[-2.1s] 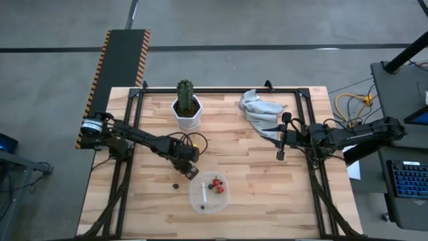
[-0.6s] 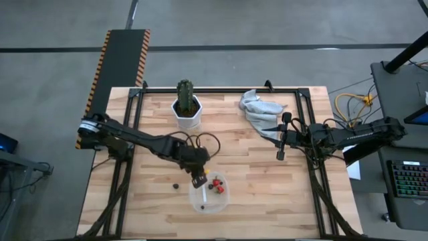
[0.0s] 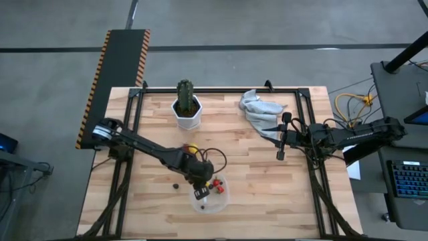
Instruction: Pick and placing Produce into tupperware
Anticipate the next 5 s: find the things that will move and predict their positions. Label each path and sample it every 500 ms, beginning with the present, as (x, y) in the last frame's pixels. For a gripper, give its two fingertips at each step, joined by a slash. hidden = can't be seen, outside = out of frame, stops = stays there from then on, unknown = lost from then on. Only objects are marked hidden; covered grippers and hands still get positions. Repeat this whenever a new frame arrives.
robot's left gripper: (206, 185)/(206, 185) (206, 185)/(206, 186) (206, 185)/(207, 186) (207, 184)/(207, 186) (207, 184)/(207, 187) (203, 180)/(204, 187) (186, 174)/(185, 182) (179, 180)/(177, 187) (179, 183)/(177, 190) stops

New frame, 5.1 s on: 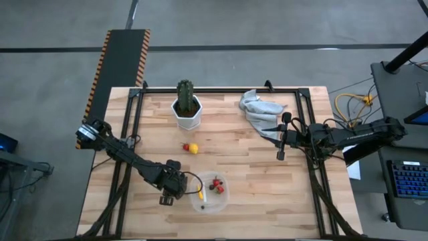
robot's left gripper: (179, 184)/(178, 191) (179, 186)/(179, 189) (179, 185)/(178, 188) (186, 184)/(185, 187) (197, 181)/(197, 184) (205, 180)/(204, 183) (204, 184)/(203, 187) (205, 183)/(203, 188) (207, 179)/(206, 184) (197, 150)/(197, 156) (187, 140)/(187, 145)

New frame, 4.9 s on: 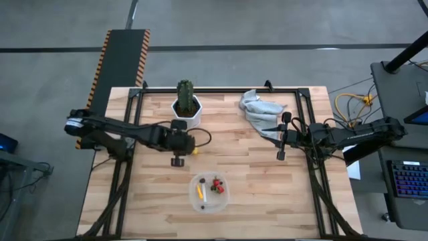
yellow lemon: (193, 149) (193, 149) (194, 149) (194, 149) (195, 149) hidden hidden hidden (199, 147) (202, 146) (202, 145)
robot's left gripper: (189, 140)/(188, 145) (182, 140)/(181, 145) (182, 139)/(181, 144) (186, 139)/(185, 144) (185, 141)/(184, 145) (185, 142)/(184, 146) (184, 145)/(184, 145) (181, 142)/(181, 142) (192, 144)/(192, 144) (202, 163)/(202, 163) (202, 178)/(202, 178)

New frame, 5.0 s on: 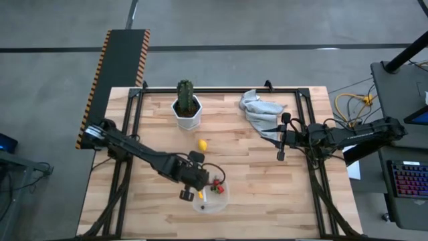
robot's left gripper: (202, 178)/(202, 178) (201, 185)/(201, 185) (201, 187)/(201, 187) (201, 186)/(201, 186) (202, 185)/(201, 187) (202, 182)/(201, 184) (205, 162)/(201, 170) (201, 142)/(196, 150) (205, 140)/(198, 148) (204, 143)/(196, 149) (204, 144)/(196, 149)

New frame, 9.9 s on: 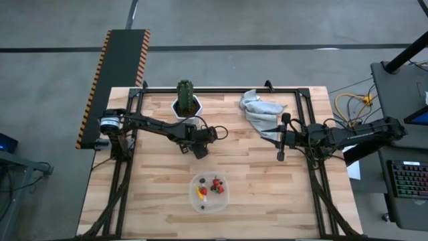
robot's left gripper: (209, 141)/(203, 144) (208, 142)/(204, 144) (207, 136)/(203, 138) (209, 133)/(201, 137) (211, 136)/(206, 145) (210, 146)/(207, 156) (210, 147)/(208, 158) (209, 146)/(209, 156) stops

